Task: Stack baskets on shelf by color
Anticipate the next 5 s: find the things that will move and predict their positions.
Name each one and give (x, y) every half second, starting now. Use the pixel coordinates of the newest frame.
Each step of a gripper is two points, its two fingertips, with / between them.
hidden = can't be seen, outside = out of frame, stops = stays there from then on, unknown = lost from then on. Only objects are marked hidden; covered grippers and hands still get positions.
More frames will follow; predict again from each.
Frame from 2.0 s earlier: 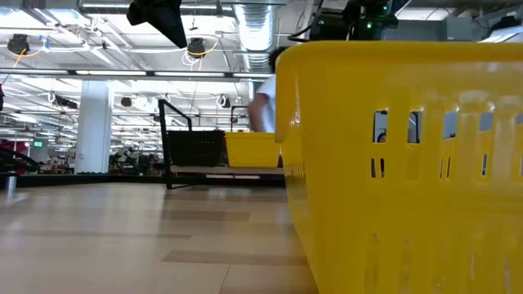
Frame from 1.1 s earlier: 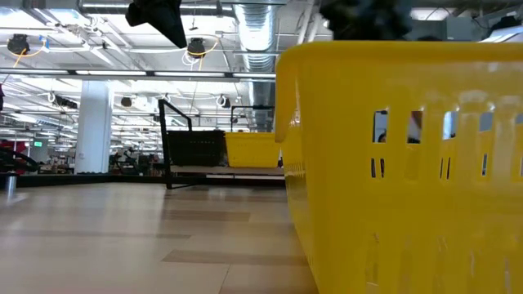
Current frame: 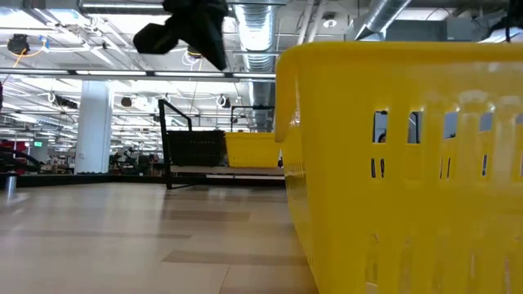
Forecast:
yellow plastic basket: (409, 167) (409, 167) (409, 167) (409, 167) (409, 167) (404, 166) (383, 147) (328, 100) (273, 53) (262, 64) (262, 90)
robot's left gripper: (219, 66)/(219, 66) (256, 78)/(256, 78) (263, 105)/(263, 105) (266, 117)/(284, 111) (261, 122)/(296, 112) (251, 168)/(288, 159) (249, 210)/(283, 202) (316, 141)/(316, 141) (261, 40)/(261, 40) (255, 66)/(255, 66) (246, 91)/(246, 91)

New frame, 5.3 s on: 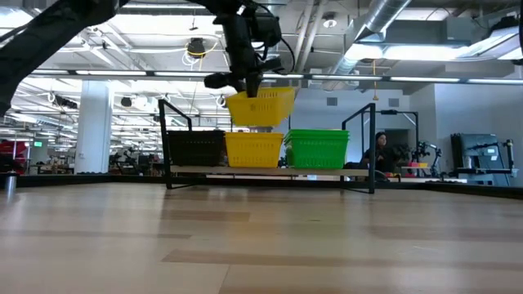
yellow plastic basket: (261, 106) (262, 114) (259, 116) (260, 124) (261, 132) (261, 139) (261, 144) stops
stack of green plastic baskets: (316, 149) (316, 149) (316, 149) (319, 149) (325, 149) (330, 149) stops
robot's left gripper: (251, 108)/(251, 108) (251, 117)/(251, 117) (246, 117)/(246, 117) (244, 118)/(244, 118) (248, 138)/(248, 138) (245, 139)/(248, 139) (244, 138)/(258, 136) (246, 111)/(259, 109) (279, 55)/(293, 50) outside outside

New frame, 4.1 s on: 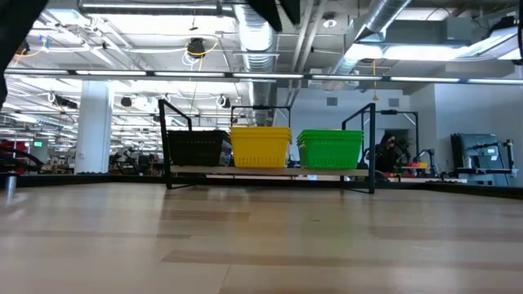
robot's left gripper: (279, 36)/(293, 30) outside outside outside outside outside stops
robot's right gripper: outside outside outside outside (350, 2)/(350, 2) (324, 145)/(324, 145) (322, 145)/(322, 145) (323, 146)/(323, 146) (296, 103)/(296, 103) (269, 131)/(269, 131) (252, 136)/(252, 136)

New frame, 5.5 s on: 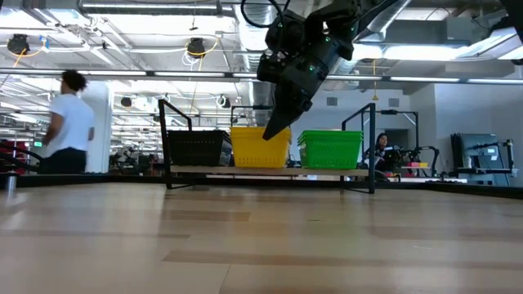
robot's left gripper: outside outside outside (153, 6)/outside (142, 40)/(140, 19) (142, 48)/(137, 29) (144, 67)/(138, 50) (135, 80)/(129, 64) (130, 79)/(125, 63) (130, 84)/(127, 68) (126, 104)/(127, 89)
robot's right gripper: (263, 144)/(263, 144) (267, 135)/(267, 135) (295, 32)/(295, 32) outside outside outside outside outside outside outside (489, 1)/(488, 2)

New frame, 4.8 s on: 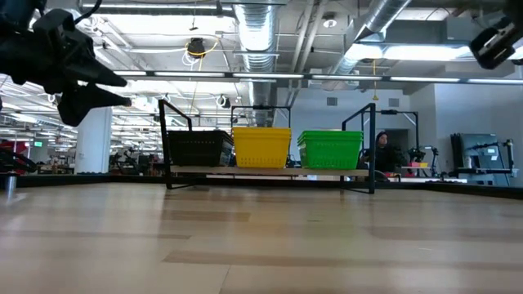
robot's left gripper: (126, 101)/(125, 86) (125, 108)/(127, 92) (121, 100)/(115, 85) (123, 98)/(117, 86) (125, 94)/(118, 82) (124, 86)/(114, 74) (129, 61)/(116, 49) (121, 55)/(105, 42) (128, 90)/(120, 80) (126, 96)/(118, 88) (138, 75)/(129, 68)
robot's right gripper: outside outside/(519, 26) outside outside (479, 24)/(474, 24) (477, 24)/(472, 25) (462, 37)/(457, 39) (462, 43)/(457, 45) (462, 43)/(457, 45) (461, 50)/(456, 52) (461, 46)/(456, 48)

